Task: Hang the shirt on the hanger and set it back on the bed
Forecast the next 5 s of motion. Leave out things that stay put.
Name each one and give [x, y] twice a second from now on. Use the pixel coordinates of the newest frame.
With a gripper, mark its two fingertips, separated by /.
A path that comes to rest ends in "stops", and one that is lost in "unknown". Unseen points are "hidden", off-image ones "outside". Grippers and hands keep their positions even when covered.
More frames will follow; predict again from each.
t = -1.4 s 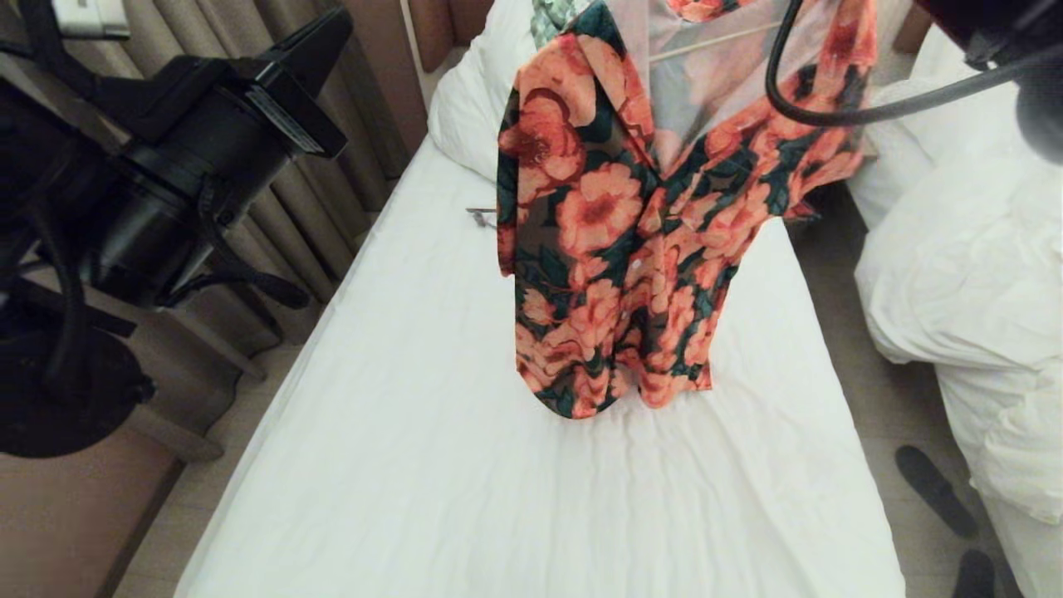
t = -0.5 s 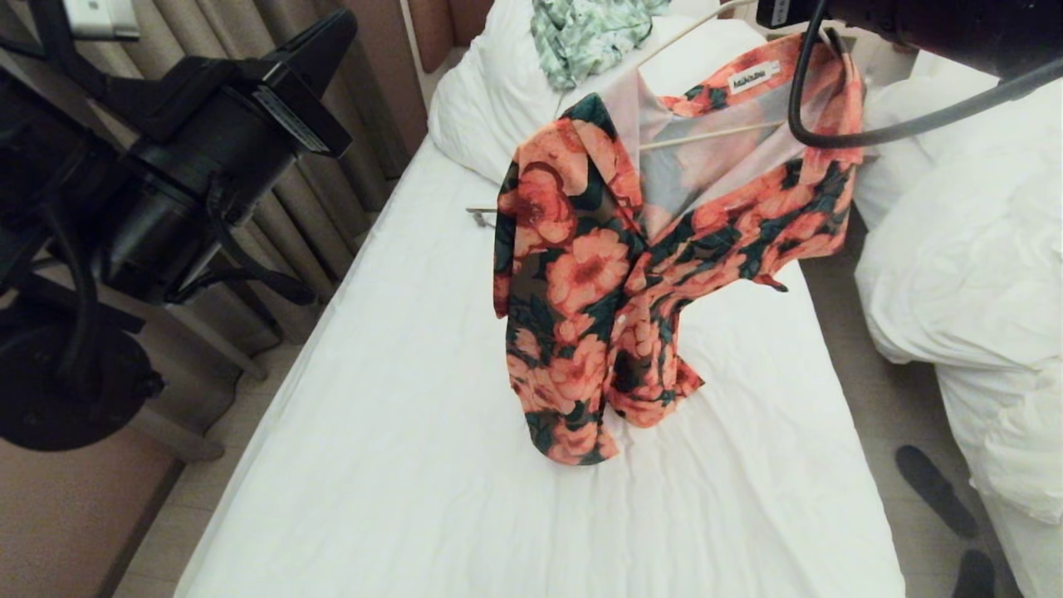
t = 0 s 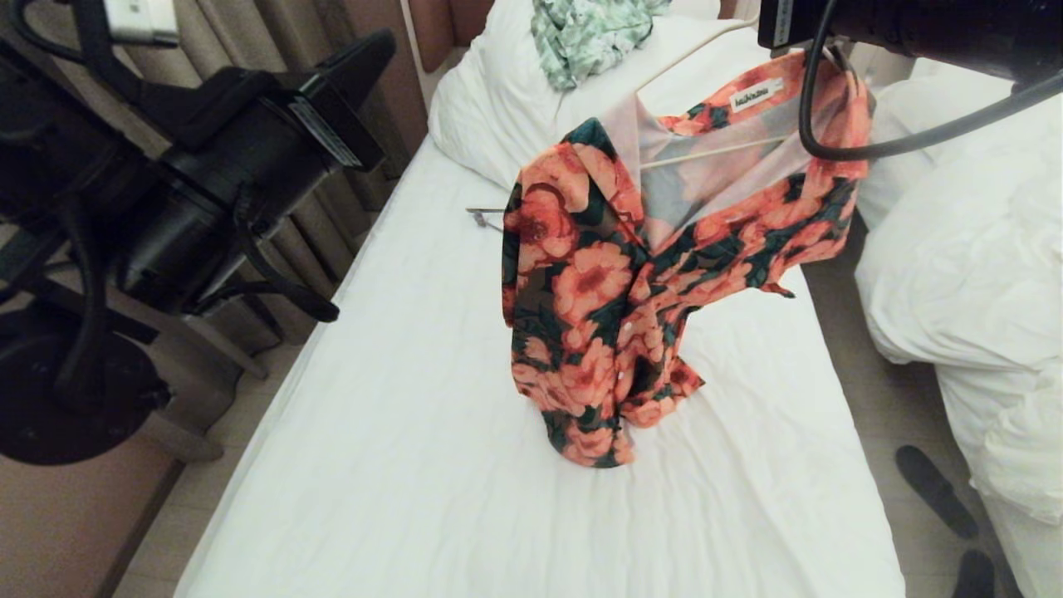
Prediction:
thin cream wire hanger: [739, 93] [741, 99] [743, 104] [743, 106] [739, 106] [735, 105] [735, 104] [737, 102] [741, 102] [734, 109] [727, 114]
robot's left gripper: [395, 49]/[397, 49] [562, 165]/[564, 165] [616, 209]/[643, 208] [578, 184]/[663, 175] [561, 169]/[669, 151] [561, 161]/[678, 138] [567, 163]/[686, 138] [572, 170]/[691, 149] [558, 167]/[674, 152] [556, 157]/[674, 139] [563, 152]/[685, 132]

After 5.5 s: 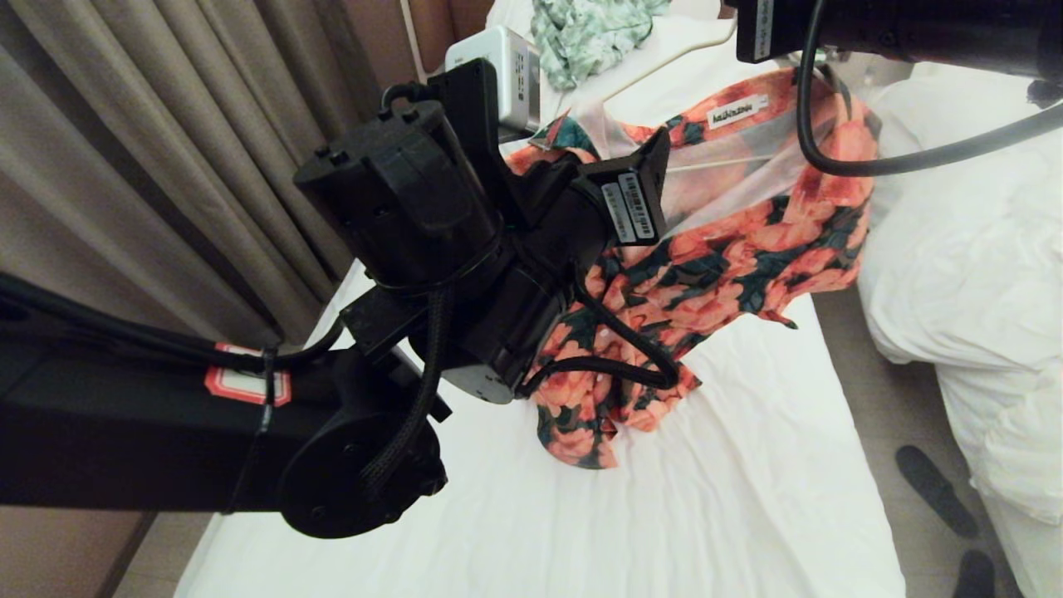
orange floral shirt: [663, 257] [658, 256] [645, 244] [628, 247] [641, 263] [653, 256] [652, 210] [655, 188] [659, 196] [667, 187] [668, 193]
thin cream wire hanger: [724, 113] [718, 116] [707, 116] [704, 124] [714, 125] [723, 103] [723, 47] [724, 14] [729, 17] [740, 3] [739, 16]
robot's left gripper: [584, 153]/[665, 140] [616, 145]/[618, 145] [556, 86]/[558, 86] [592, 62]/[595, 62] [500, 33]/[502, 32] [538, 80]/[540, 80] [489, 87]/[491, 87] [414, 141]/[416, 141] [277, 132]/[279, 132] [264, 135]/[266, 135] [268, 135]/[270, 135]
robot's right gripper: outside outside outside [686, 10]/[689, 10] [722, 10]/[724, 10] outside outside outside outside outside outside

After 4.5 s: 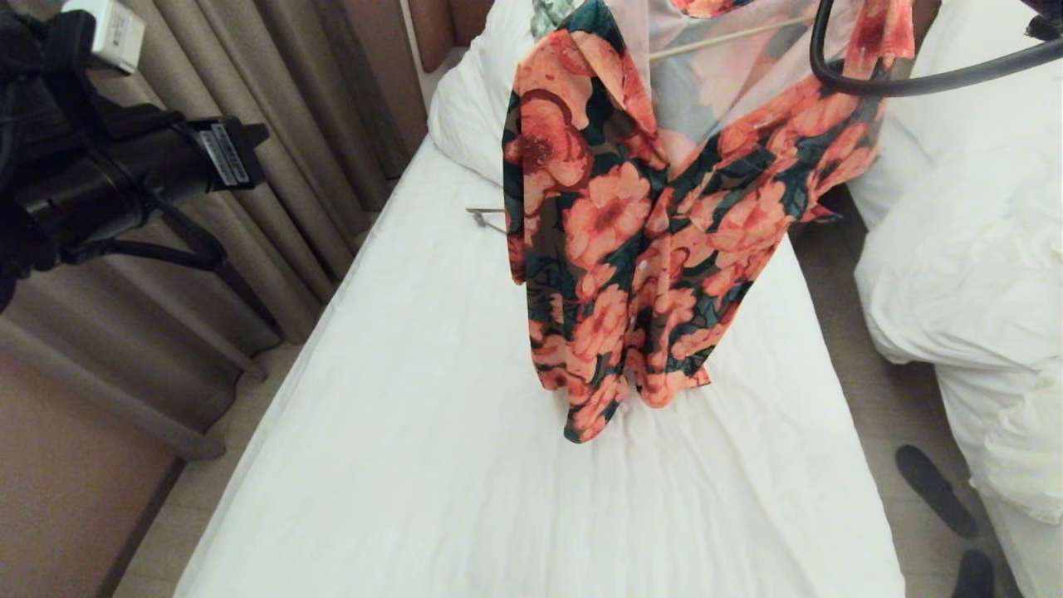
orange floral shirt: [668, 186] [668, 194] [669, 201] [669, 216] [663, 243] [662, 256] [662, 262] [660, 259] stops
thin cream wire hanger: [741, 2] [739, 17] [737, 32] [728, 61] [711, 103] [702, 123] [695, 131] [691, 127] stops
robot's left gripper: [264, 135]/[266, 135] [269, 135]/[270, 135] [286, 131]/[288, 131] [440, 158]/[442, 158] [620, 237]/[622, 238] [638, 248]/[661, 251] [608, 242]/[676, 250] [574, 226]/[653, 232] [569, 227]/[650, 236] [568, 242]/[649, 259] [549, 216]/[631, 222]
robot's right gripper: outside outside outside outside outside [714, 12]/[717, 11] [707, 26]/[709, 26] [699, 17]/[701, 16] [692, 13]/[695, 12] stops

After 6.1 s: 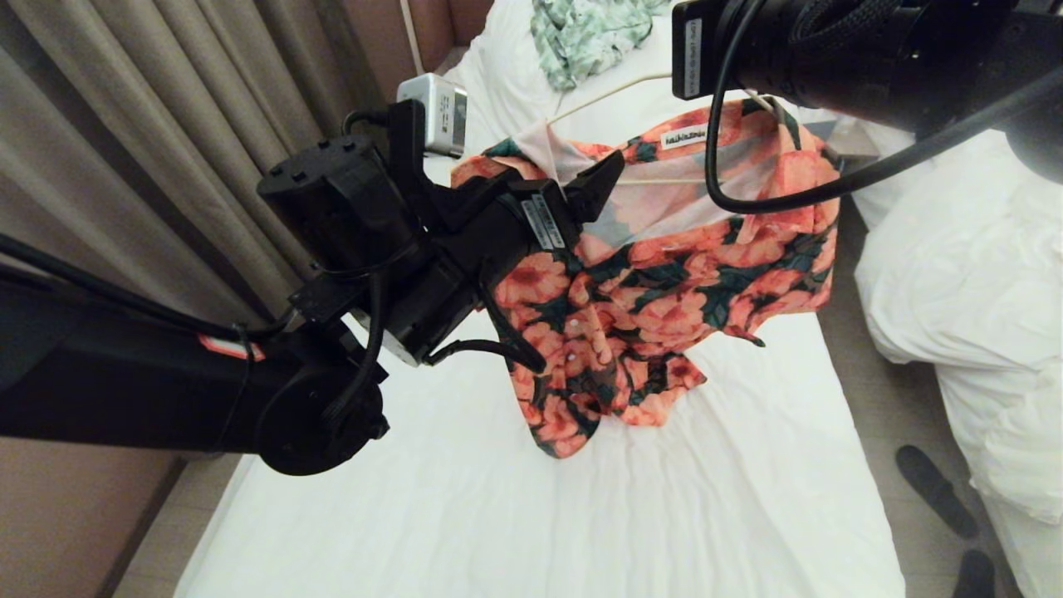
orange floral shirt: [641, 264] [636, 264] [632, 264] [629, 263] [624, 259] [617, 252] [613, 250] [630, 280] [659, 374] stops
thin cream wire hanger: [664, 133] [657, 136] [652, 139] [652, 140] [654, 140] [660, 138] [664, 138] [664, 155] [640, 176] [631, 236] [673, 360]
robot's left gripper: [530, 167]/[623, 162] [524, 172]/[612, 172] [521, 160]/[608, 156] [544, 158]/[575, 157] [516, 141]/[518, 140] [432, 111]/[433, 111] [423, 145]/[425, 145] [402, 136]/[443, 139] [385, 150]/[436, 153] [367, 152]/[369, 152] [371, 157]/[372, 157]
robot's right gripper: [674, 16]/[676, 16] [662, 20]/[664, 20] [652, 22]/[654, 22] [650, 21]/[652, 21] [667, 30]/[669, 30] [693, 33]/[695, 32] [694, 44]/[696, 43] [685, 61]/[686, 61] [679, 91]/[680, 91] [663, 177]/[665, 177] [685, 304]/[686, 303]

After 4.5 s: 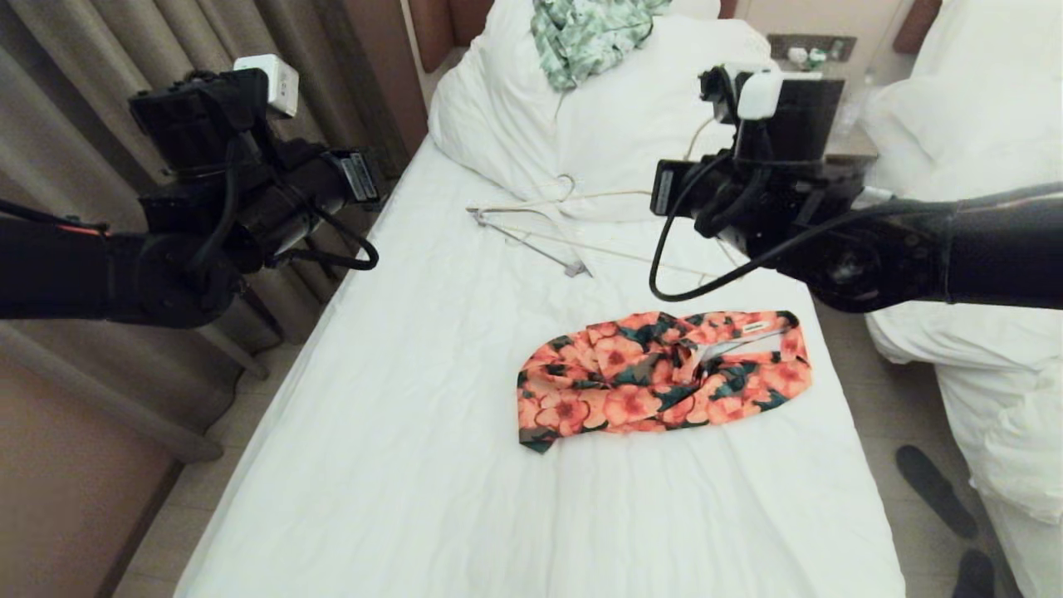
thin cream wire hanger: [628, 228] [670, 352] [664, 372] [654, 385] [646, 395] stops
robot's left gripper: [371, 153]/[373, 153] [370, 157]/[372, 157] [367, 154]/[368, 154] [307, 135]/[309, 135] [170, 159]/[172, 159] outside outside outside outside outside outside
robot's right gripper: [664, 167]/[666, 167] [686, 299]/[687, 299] [659, 347]/[688, 338] [696, 368]/[721, 360] [843, 345]/[845, 345] outside outside outside outside outside outside

